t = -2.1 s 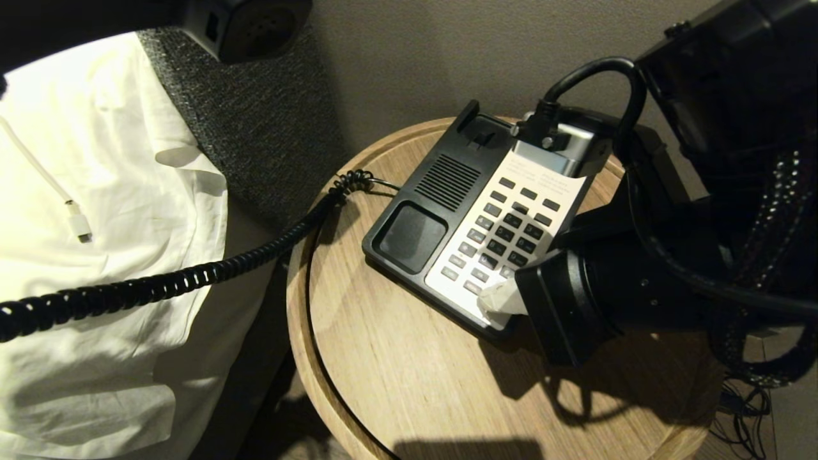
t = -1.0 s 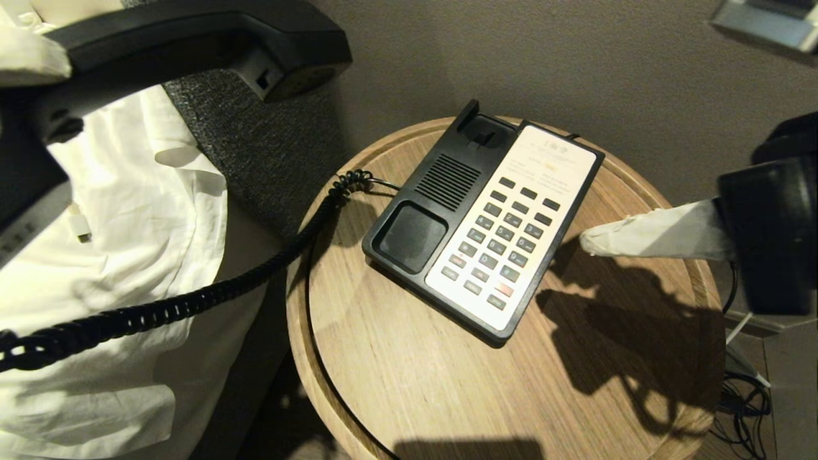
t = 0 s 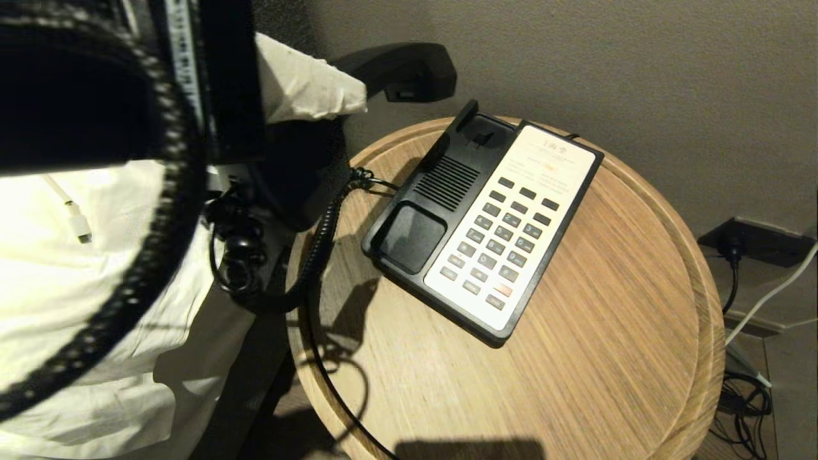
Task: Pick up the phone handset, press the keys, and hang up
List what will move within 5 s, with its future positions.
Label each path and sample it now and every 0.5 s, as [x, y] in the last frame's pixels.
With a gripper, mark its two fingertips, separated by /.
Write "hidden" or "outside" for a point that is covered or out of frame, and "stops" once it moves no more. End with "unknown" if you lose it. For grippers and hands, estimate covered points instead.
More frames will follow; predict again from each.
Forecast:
black phone handset: [343, 124] [412, 133] [430, 154] [427, 145] [428, 148] [436, 147] [444, 151] [450, 159] [449, 170] [447, 176] [446, 178]
robot's left gripper: [307, 96]/[356, 93] [387, 98]/[440, 99] [401, 125]/[449, 133] [399, 112]/[447, 121] [401, 116]/[448, 125] [407, 112]/[454, 123] [419, 113]/[466, 124] [428, 127]/[474, 139] [426, 147]/[469, 161] [406, 151]/[483, 179] [392, 145]/[492, 179]

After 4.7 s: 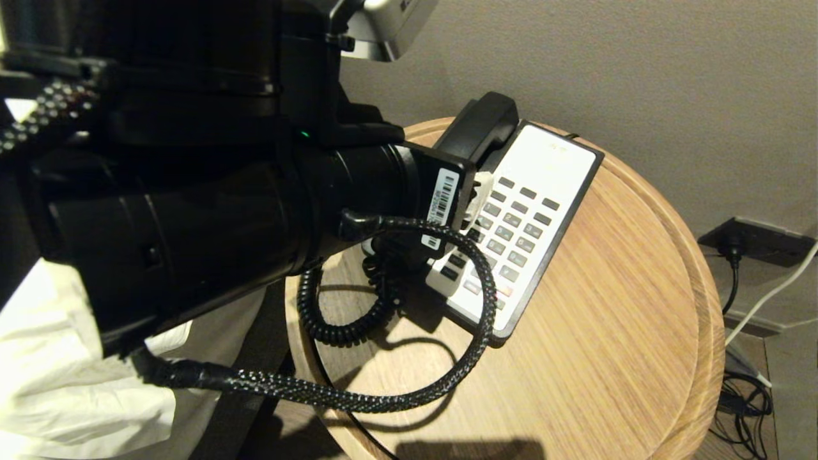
robot's left gripper: [400, 150]/[488, 181] [394, 142]/[476, 168] [380, 123]/[385, 123] [278, 53]/[283, 50] outside outside outside [141, 14]/[143, 10] [143, 18]/[145, 14] [150, 28]/[152, 25] [152, 33]/[154, 30]
robot's right gripper: outside outside outside [680, 329]/[681, 328] [545, 357]/[546, 355] [489, 337]/[491, 336] [488, 314]/[490, 313] [488, 295]/[490, 294] [494, 289]/[496, 288] [499, 298]/[501, 297] [495, 306]/[497, 306]

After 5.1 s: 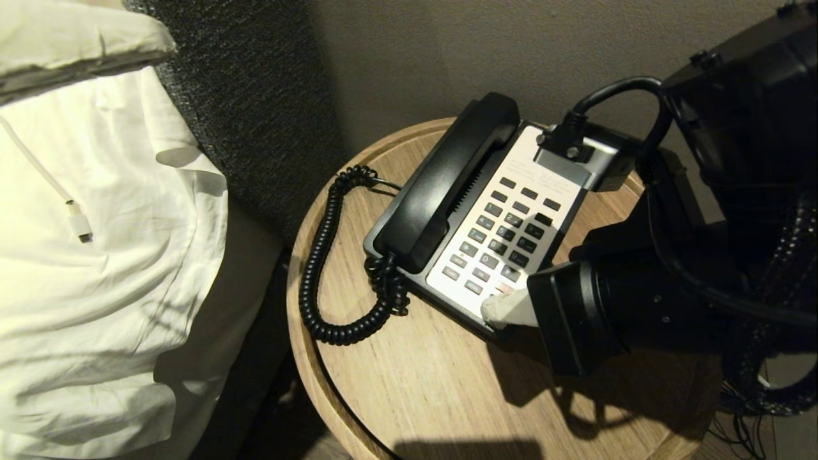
robot's left gripper: [152, 35]/[155, 32] [148, 46]/[150, 43] [24, 31]/[25, 27] outside outside outside outside outside outside outside outside
robot's right gripper: [495, 307]/[497, 306] [536, 297]/[538, 296] [714, 318]/[716, 317] outside outside outside outside outside outside outside outside

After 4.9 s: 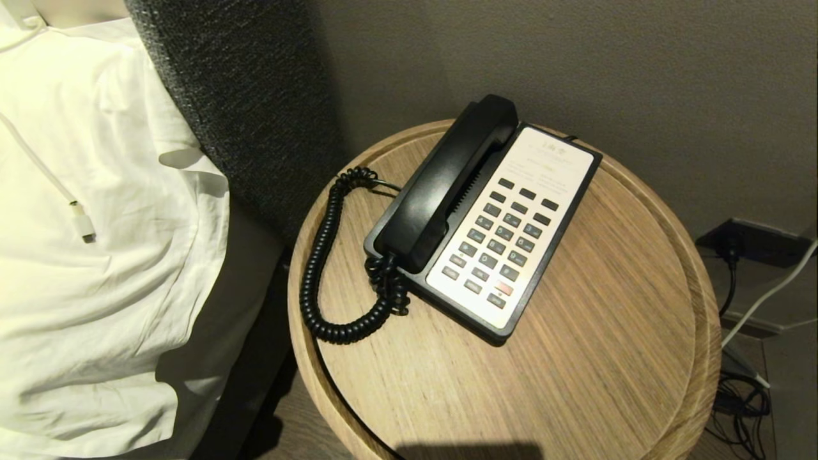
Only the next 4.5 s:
black phone handset: [446, 180] [446, 180] [446, 180] [445, 182] [441, 192] [437, 204] [433, 217] [430, 230] [428, 240] [427, 249]

